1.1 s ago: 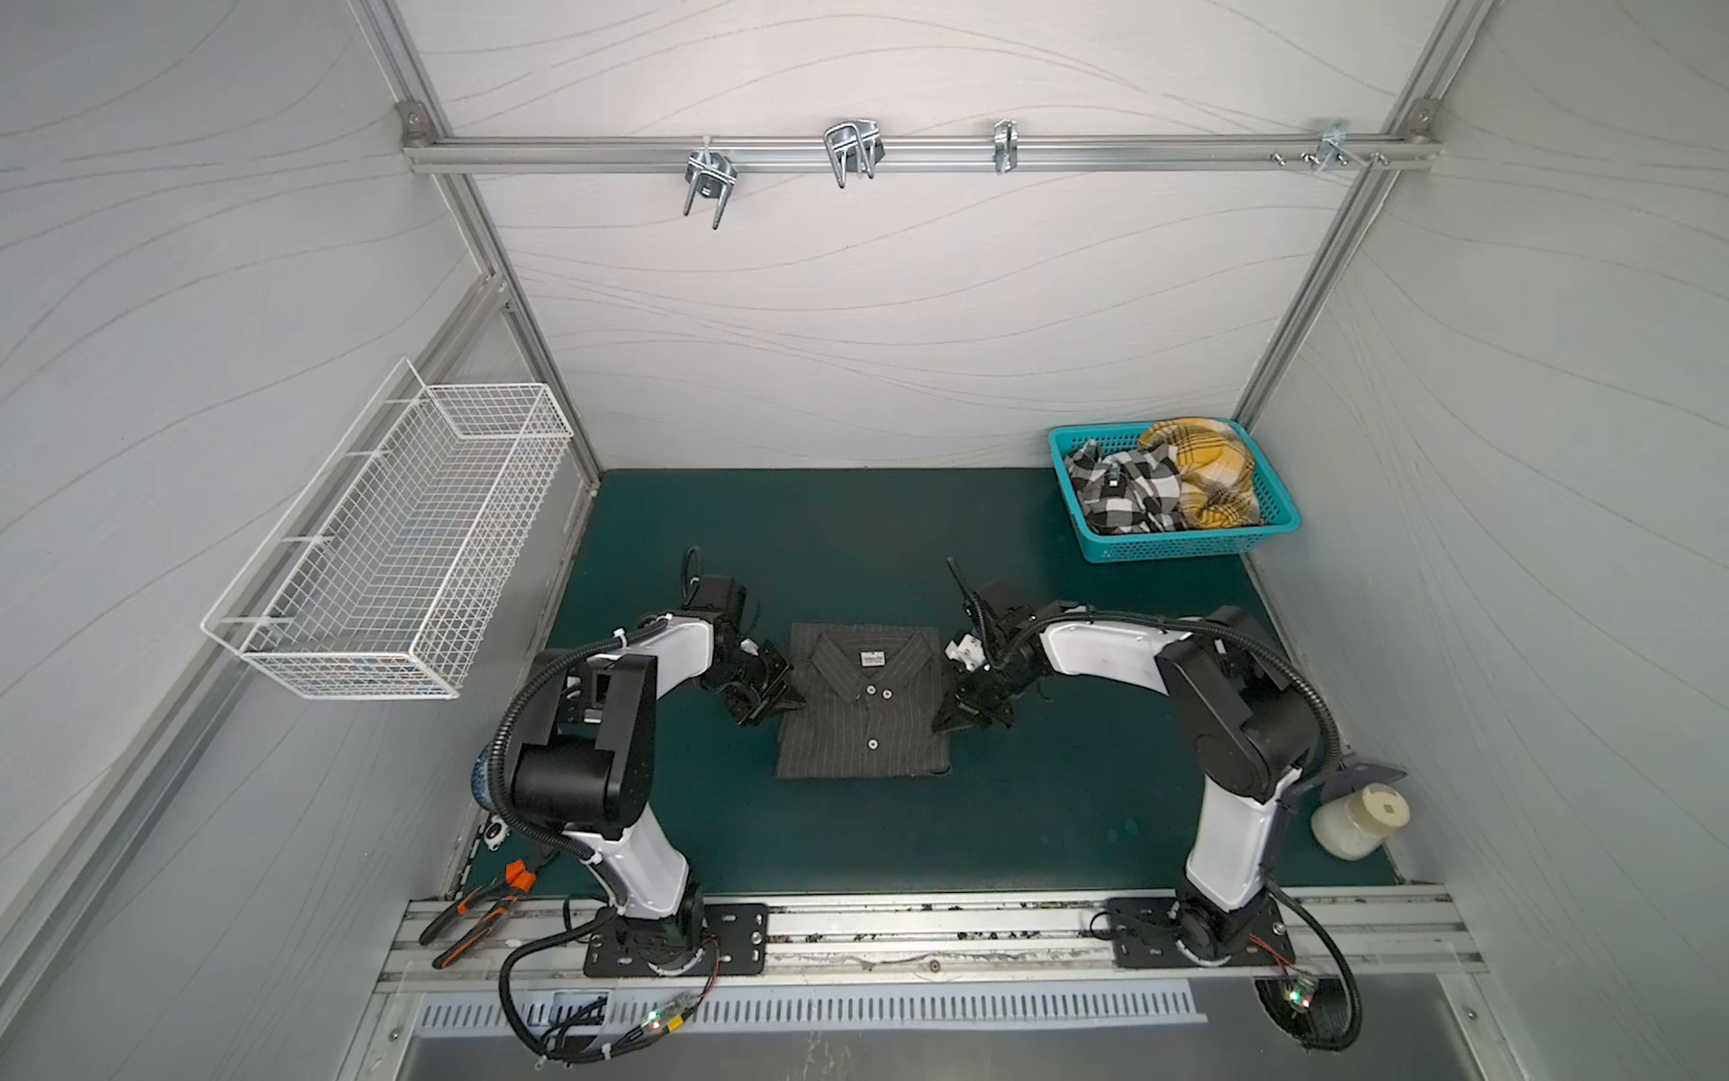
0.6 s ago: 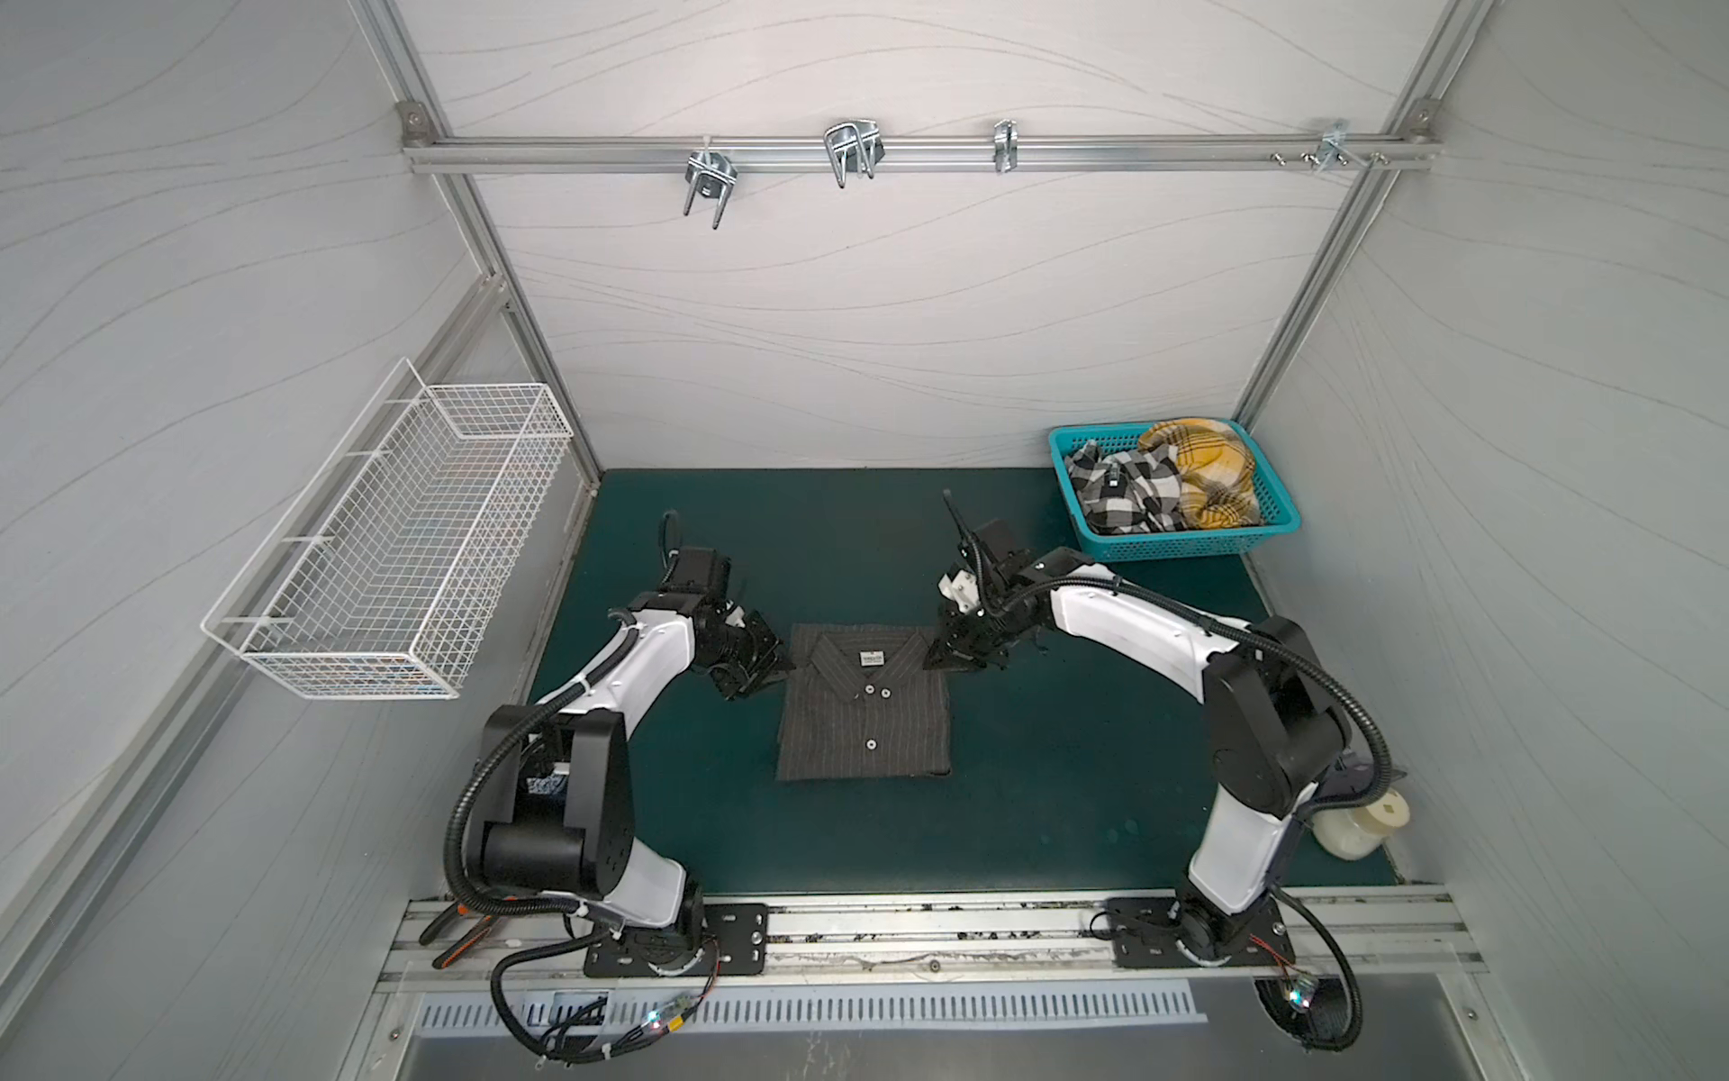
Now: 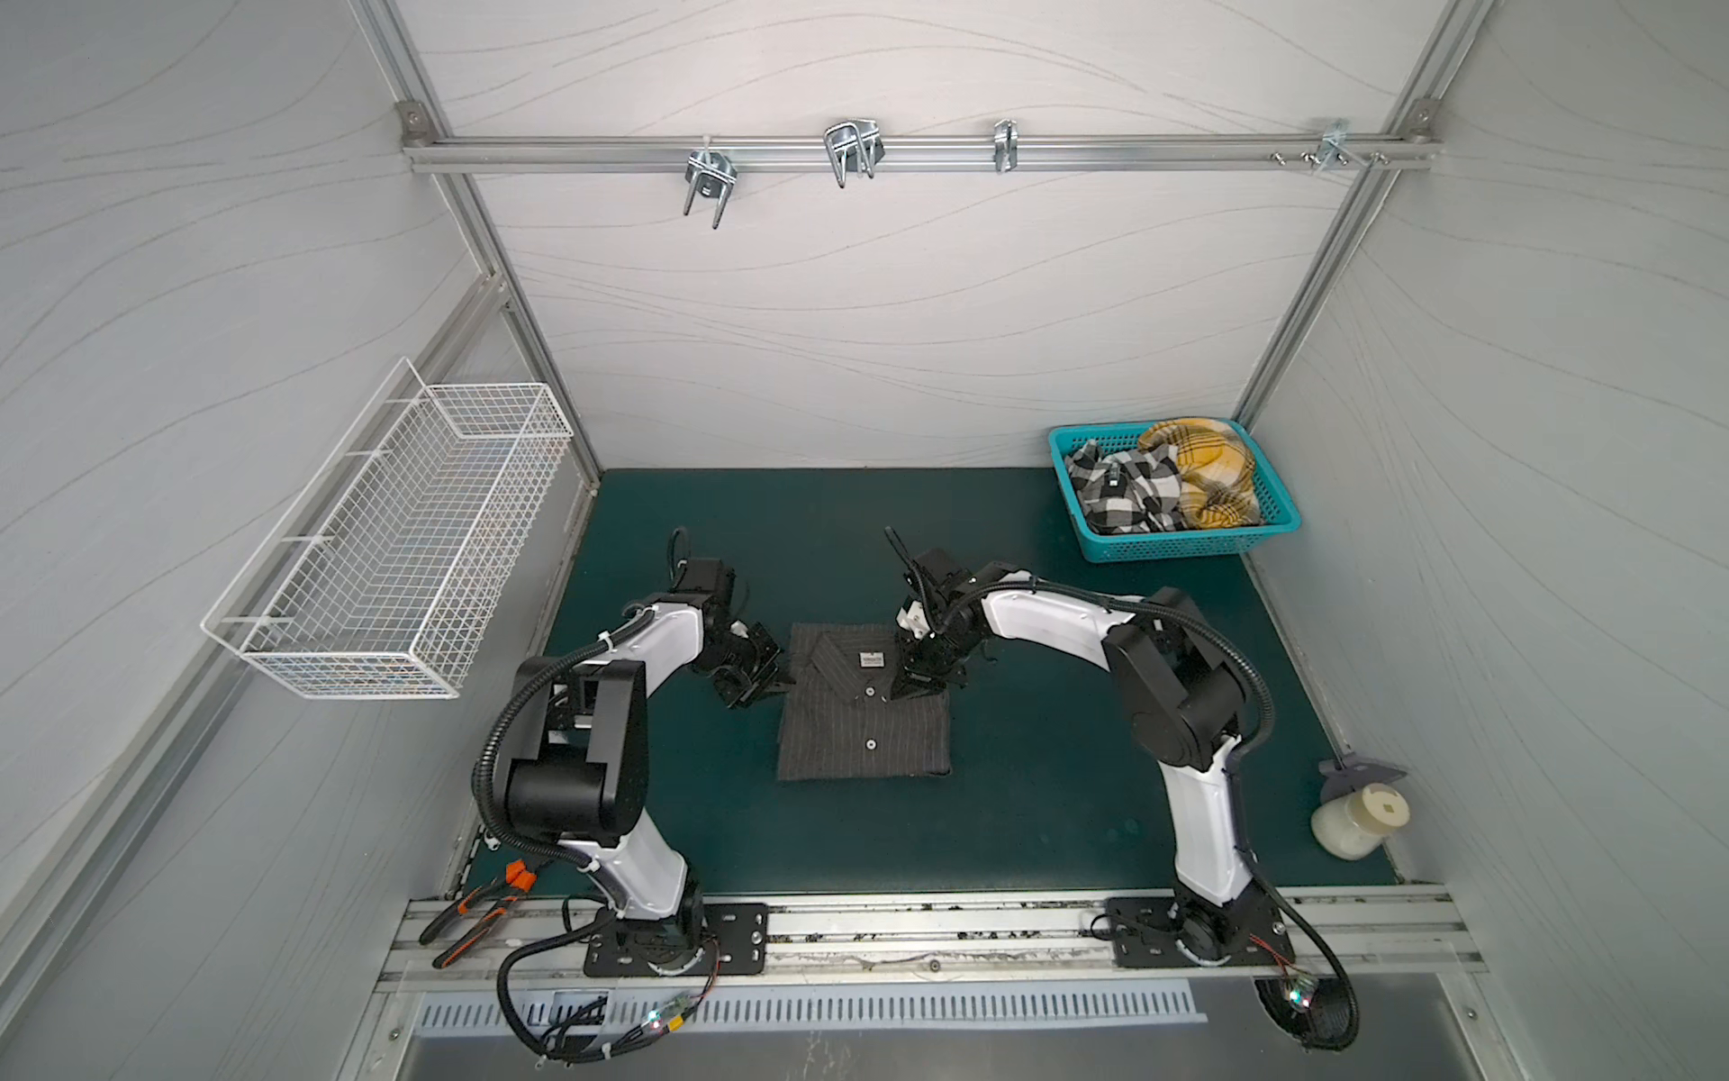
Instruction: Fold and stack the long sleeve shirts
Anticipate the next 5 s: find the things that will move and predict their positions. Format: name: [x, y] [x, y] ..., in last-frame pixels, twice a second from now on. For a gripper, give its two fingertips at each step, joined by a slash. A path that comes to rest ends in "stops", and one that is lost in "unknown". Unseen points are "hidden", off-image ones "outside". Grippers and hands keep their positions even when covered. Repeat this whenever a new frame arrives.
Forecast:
folded dark gray striped shirt: [864, 700] [864, 700] [864, 700] [864, 700] [864, 700] [864, 700] [864, 700] [787, 637] [718, 583] [688, 567] [665, 554]
left gripper: [797, 681]/[786, 692] [790, 660]/[782, 675] [789, 694]/[777, 708] [793, 702]/[781, 710] [794, 695]/[783, 700] [799, 687]/[791, 695] [805, 708]/[797, 716] [742, 625]/[734, 635] [688, 558]/[679, 569] [667, 553]/[659, 564] [657, 555]/[648, 566]
right gripper: [889, 692]/[900, 697] [906, 666]/[914, 674] [928, 679]/[936, 687] [949, 673]/[957, 683] [1006, 742]/[1011, 753] [1000, 744]/[1008, 754] [997, 740]/[1005, 751] [995, 737]/[1004, 748] [994, 729]/[1001, 740] [991, 698]/[997, 710] [1003, 654]/[1009, 668]

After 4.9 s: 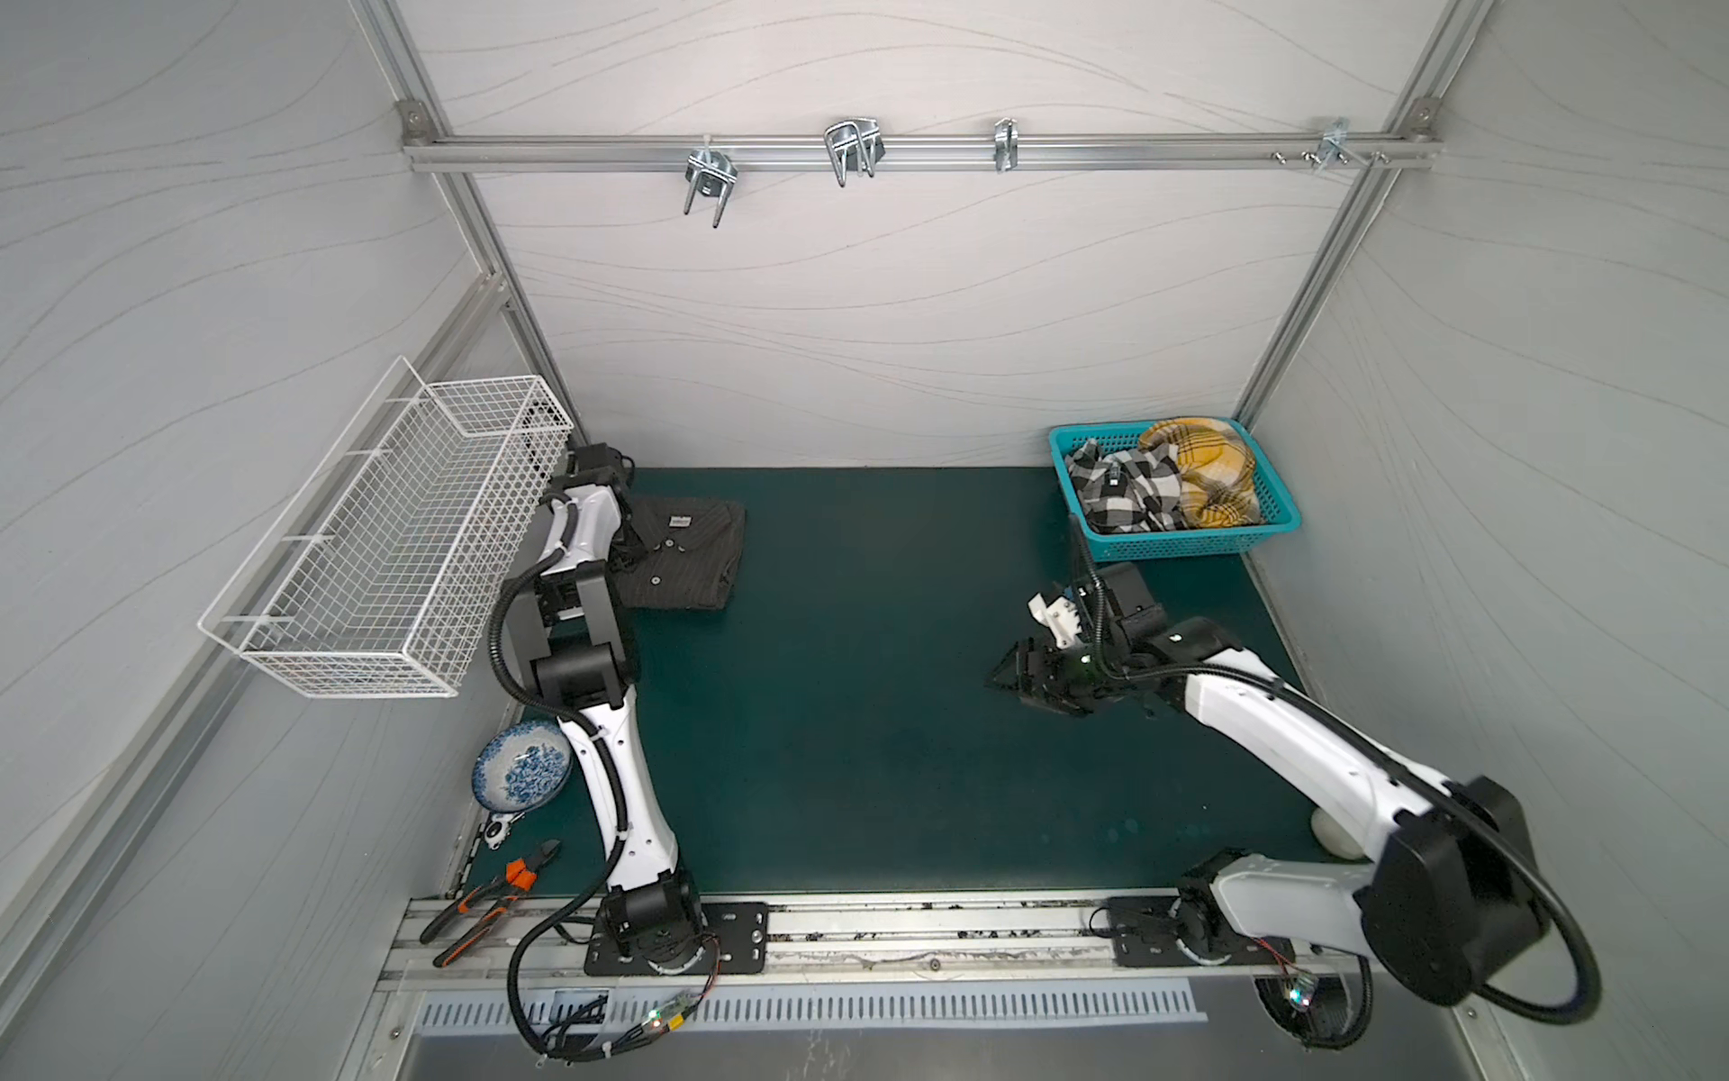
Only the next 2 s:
left gripper: [651, 549]/[643, 559] [701, 599]/[689, 616] [683, 622]/[698, 628] [675, 611]/[700, 611] [678, 608]/[702, 608]
right gripper: [989, 673]/[994, 686] [1081, 629]/[1088, 649] [1150, 641]/[1169, 645] [1148, 624]/[1172, 624] [1140, 622]/[1164, 622]

